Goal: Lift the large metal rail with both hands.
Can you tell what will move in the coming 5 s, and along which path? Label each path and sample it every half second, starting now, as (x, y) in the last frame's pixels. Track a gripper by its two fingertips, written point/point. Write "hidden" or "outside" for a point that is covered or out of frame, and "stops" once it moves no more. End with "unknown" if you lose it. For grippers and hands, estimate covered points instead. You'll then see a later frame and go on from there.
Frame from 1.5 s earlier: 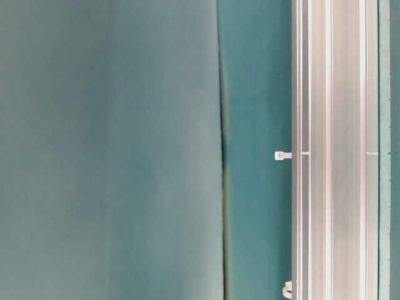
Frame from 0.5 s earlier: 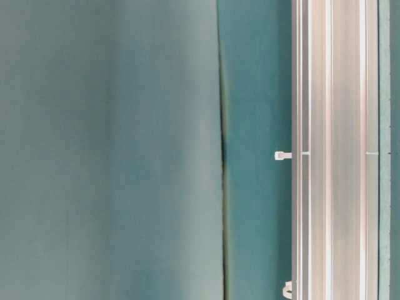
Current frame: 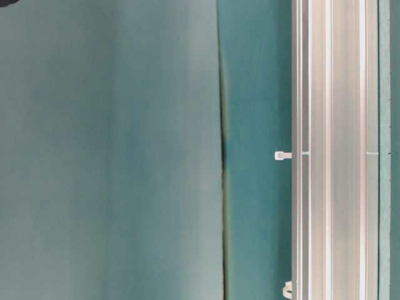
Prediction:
large metal rail: (335, 152) (335, 152) (335, 152) (335, 152) (335, 152) (335, 152) (336, 154) (334, 152) (286, 147) (186, 144) (87, 141)

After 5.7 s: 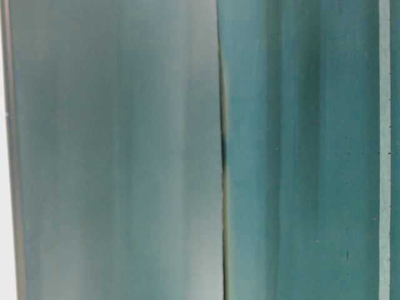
large metal rail: (6, 156) hidden hidden hidden hidden hidden (84, 144) (199, 147) (268, 151) (303, 153) (317, 154)

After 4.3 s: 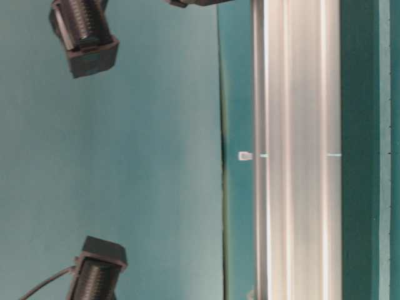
large metal rail: (298, 152) (312, 153) (326, 154) (335, 153) stops
right gripper: outside outside outside outside outside outside outside (308, 6)/(311, 1) (227, 11)/(231, 4) (157, 8)/(165, 2) outside

